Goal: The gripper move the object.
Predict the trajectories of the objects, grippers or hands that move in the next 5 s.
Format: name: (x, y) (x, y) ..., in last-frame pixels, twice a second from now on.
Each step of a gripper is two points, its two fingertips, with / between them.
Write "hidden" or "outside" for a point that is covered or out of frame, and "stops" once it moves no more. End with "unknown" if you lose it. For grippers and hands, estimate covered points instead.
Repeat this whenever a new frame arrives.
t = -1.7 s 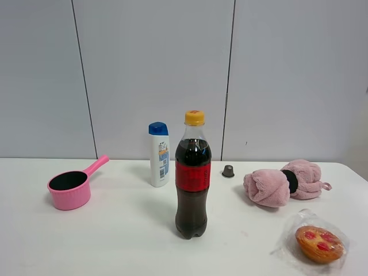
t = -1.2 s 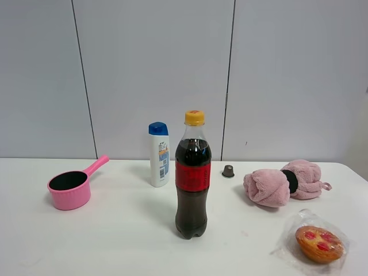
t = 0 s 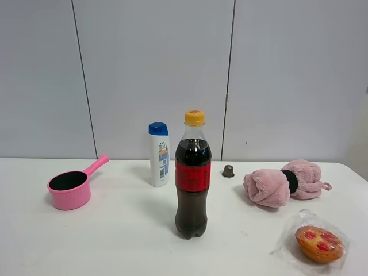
black robot gripper: outside outside outside (66, 118)/(64, 116) (122, 131)/(120, 127) (165, 145)/(160, 136) (189, 159)/(182, 144) (207, 164)/(198, 148) (219, 171)/(206, 154) (229, 171)/(212, 154) (235, 170)/(215, 155)

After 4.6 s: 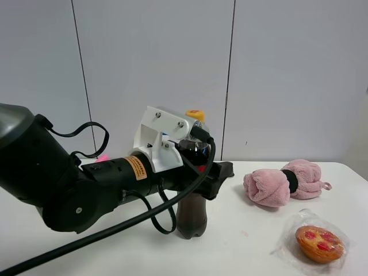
cola bottle with yellow cap: (193, 177) (193, 177) (195, 177) (176, 129) (99, 62) (40, 52) (28, 78) (39, 92) (52, 100) (59, 116) (56, 136)
black robot gripper: (232, 170)/(214, 154) (236, 170)/(216, 155) (225, 178)/(225, 164) (208, 118)/(204, 112) (132, 46)/(125, 41) (72, 39)/(68, 34) (57, 63)/(53, 58) (64, 76)/(60, 71) (75, 83)/(70, 79) (81, 100)/(77, 96) (79, 120)/(73, 116)

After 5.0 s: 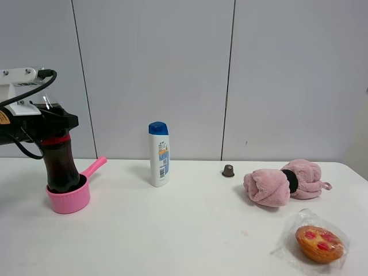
cola bottle with yellow cap: (55, 138) (59, 143) (63, 150) (63, 151) stops
black robot gripper: (78, 121)/(73, 117) (82, 125)/(77, 121) (85, 132)/(80, 128) (85, 133)/(81, 129) (88, 129)/(80, 125) (92, 122)/(79, 118) (95, 116)/(81, 112) (81, 29)/(66, 35) outside outside outside

